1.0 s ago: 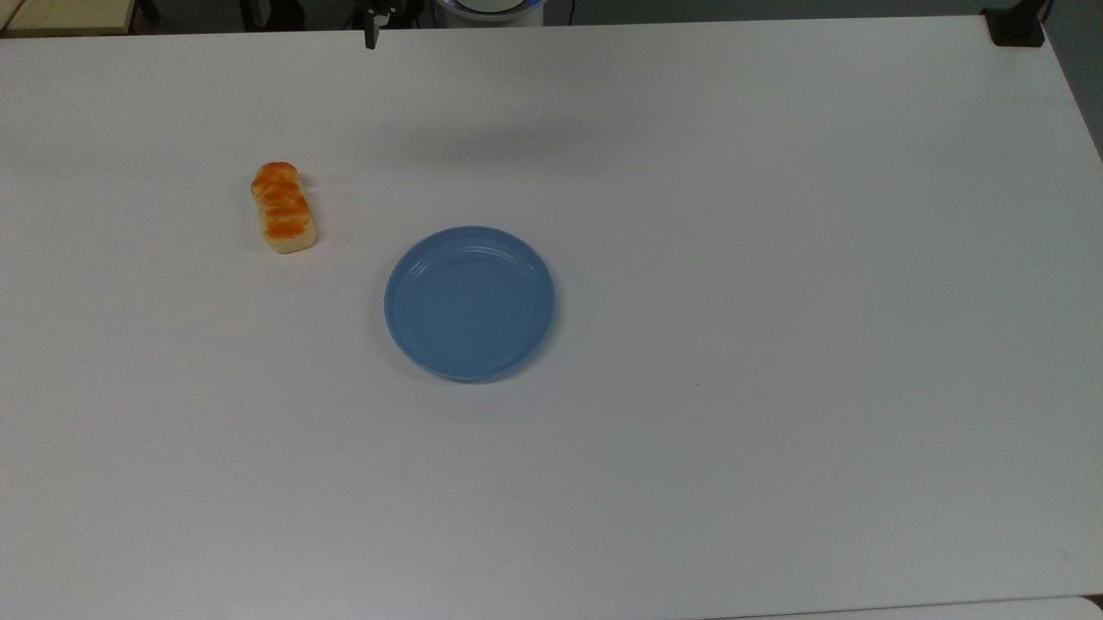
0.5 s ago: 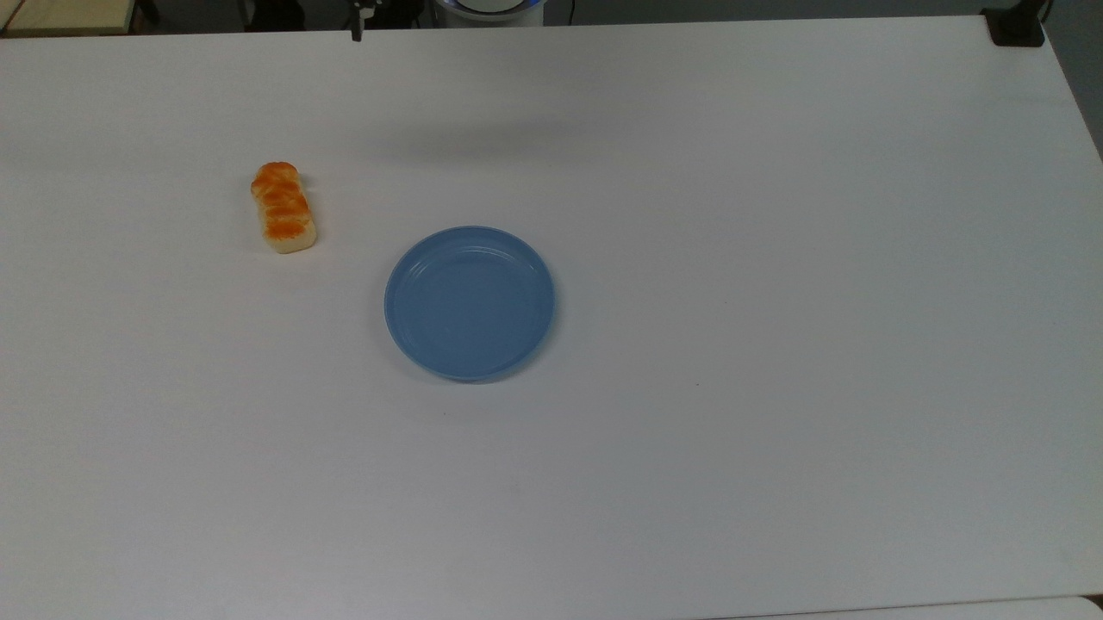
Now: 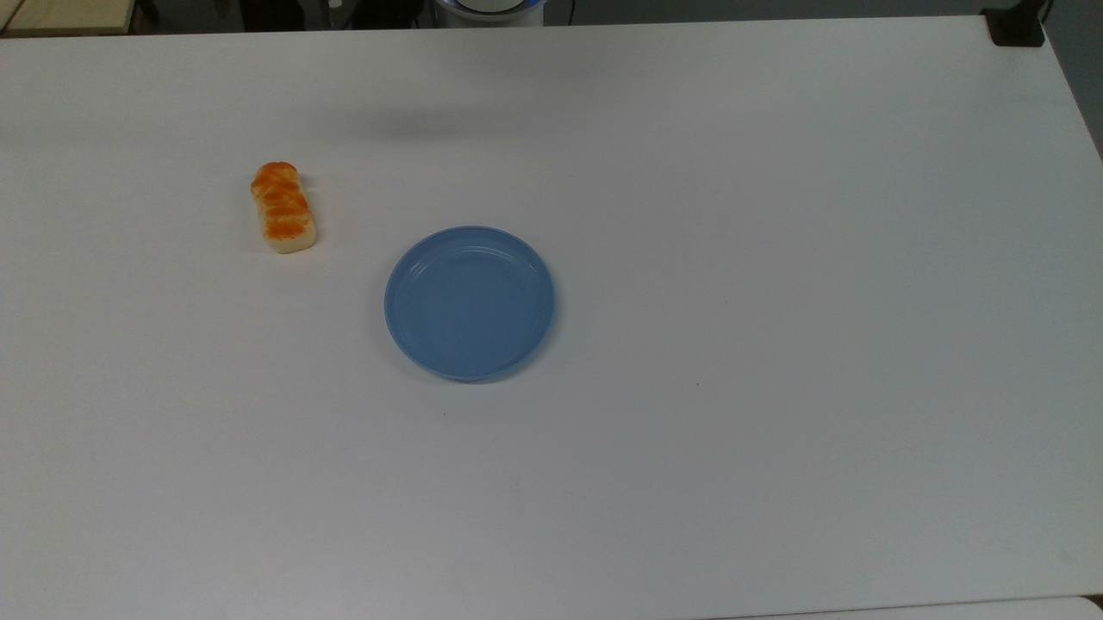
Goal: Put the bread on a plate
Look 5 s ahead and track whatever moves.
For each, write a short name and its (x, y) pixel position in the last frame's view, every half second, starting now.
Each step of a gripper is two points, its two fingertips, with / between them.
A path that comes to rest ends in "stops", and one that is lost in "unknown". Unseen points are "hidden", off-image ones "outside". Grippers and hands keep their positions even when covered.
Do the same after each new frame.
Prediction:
golden bread roll: (284, 207) (284, 207) (284, 207) (284, 207) (284, 207) (284, 207) (293, 205) (295, 207) (333, 208) (415, 223) (449, 226)
black two-finger gripper: (234, 24)/(336, 28) (238, 98)/(329, 100) (230, 139)/(316, 130) (239, 178)/(321, 165) (250, 207)/(330, 192) (255, 216)/(331, 202) (265, 220)/(324, 208) (275, 219)/(316, 211) (317, 220)/(356, 214) (398, 232)/(438, 232) (429, 231)/(469, 238)

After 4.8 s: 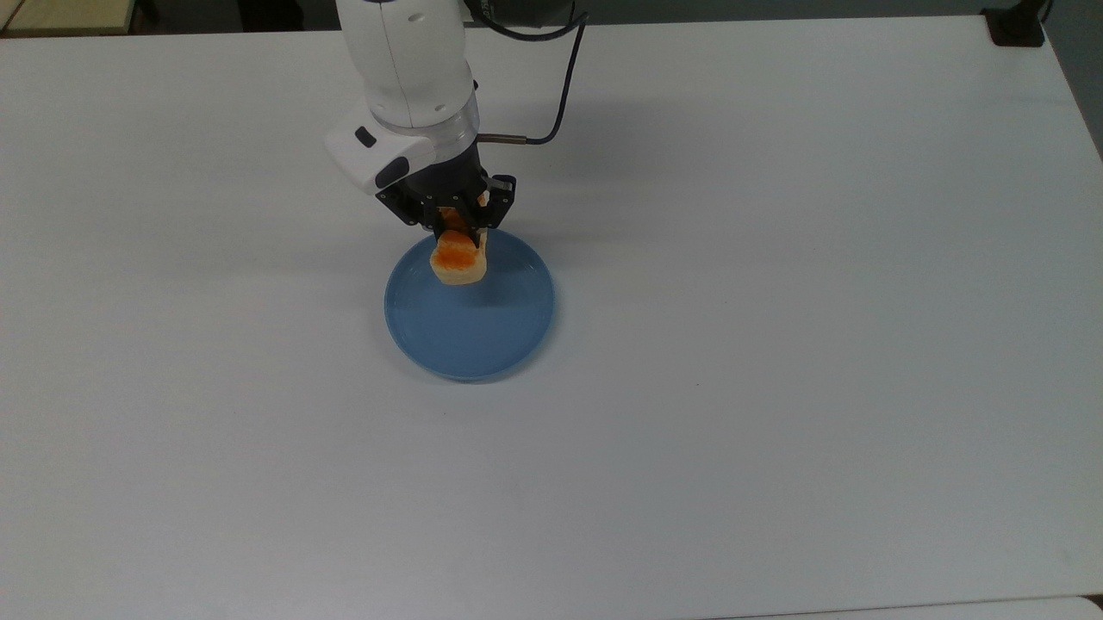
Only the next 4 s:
golden bread roll: (457, 232) (440, 219) (446, 241) (455, 273) (459, 296) stops
black two-finger gripper: (438, 239)/(477, 243) (420, 223)/(460, 232) (426, 243)/(462, 253) (436, 274)/(472, 284) (432, 291)/(481, 306) (398, 265)/(477, 290) (332, 149)/(431, 173) outside (290, 19)/(396, 46)

